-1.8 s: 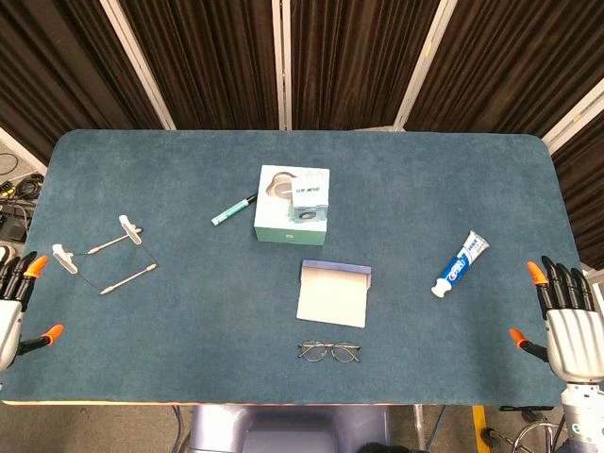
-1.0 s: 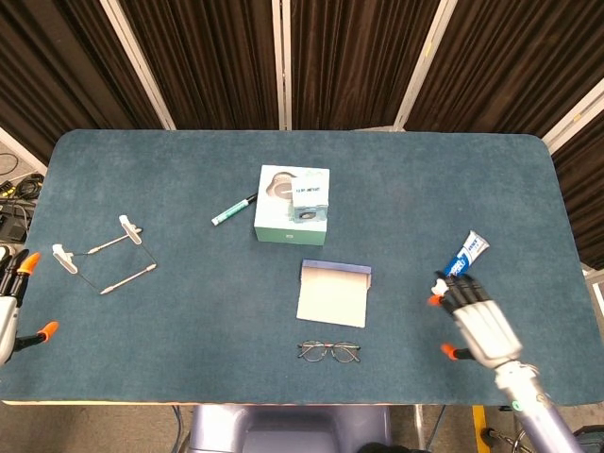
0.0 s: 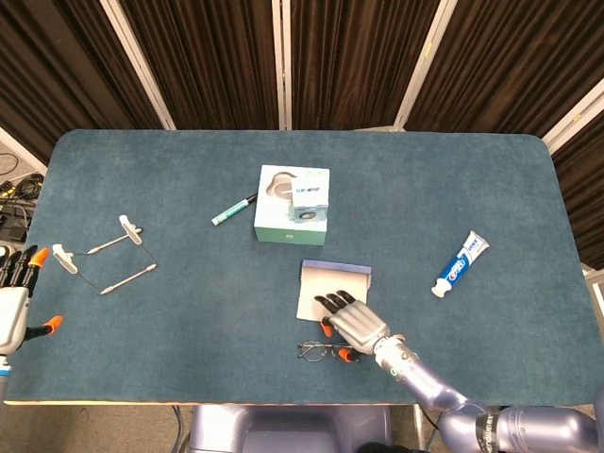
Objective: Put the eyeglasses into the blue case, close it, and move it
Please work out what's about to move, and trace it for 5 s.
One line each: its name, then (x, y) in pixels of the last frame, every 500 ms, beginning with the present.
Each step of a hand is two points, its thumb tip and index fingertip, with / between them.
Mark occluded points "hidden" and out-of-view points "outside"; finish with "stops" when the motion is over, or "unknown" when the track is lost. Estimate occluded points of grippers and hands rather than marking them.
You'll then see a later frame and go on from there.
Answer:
wire-frame eyeglasses: (329, 352) (329, 352) (329, 353) (329, 355) (327, 327) (338, 292) (336, 283) (337, 283) (338, 281) stops
right robot hand: (341, 352)/(328, 335) (335, 353)/(327, 339) (333, 358)/(328, 347) (330, 355)/(329, 351) (327, 327)/(326, 322) (340, 294)/(340, 289) (341, 293)/(331, 255) (337, 301)/(326, 243) (338, 288)/(330, 238) (341, 279)/(333, 235) (347, 288)/(335, 243)

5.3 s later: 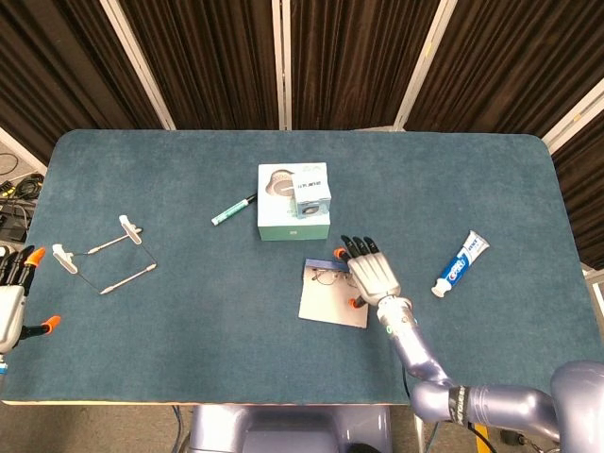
wire-frame eyeglasses: (340, 278) (340, 278) (340, 278) (340, 278) (340, 278) (339, 271) (337, 260) (337, 258) (340, 279) (344, 315) (342, 328)
blue glasses case: (336, 293) (336, 293) (336, 293) (336, 293) (336, 293) (336, 283) (335, 268) (335, 264) (338, 284) (342, 317) (336, 328)
right robot hand: (351, 301)/(336, 254) (343, 331)/(327, 303) (339, 330)/(323, 306) (338, 329)/(321, 306) (337, 327)/(321, 304) (338, 314)/(324, 293) (340, 292)/(329, 274) (341, 286)/(334, 271) (350, 301)/(342, 289) (358, 324)/(349, 316) (348, 327)/(339, 320)

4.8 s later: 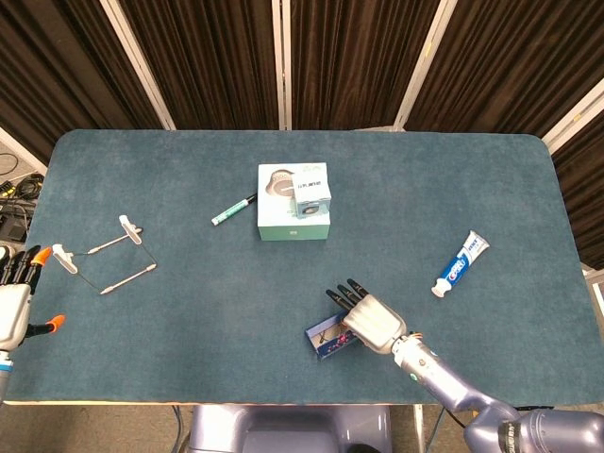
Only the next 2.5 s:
right robot hand: (352, 330)/(343, 326) (342, 323)/(331, 310) (332, 326)/(292, 280) (355, 344)/(311, 304) (341, 334)/(309, 314) (336, 328)/(301, 298)

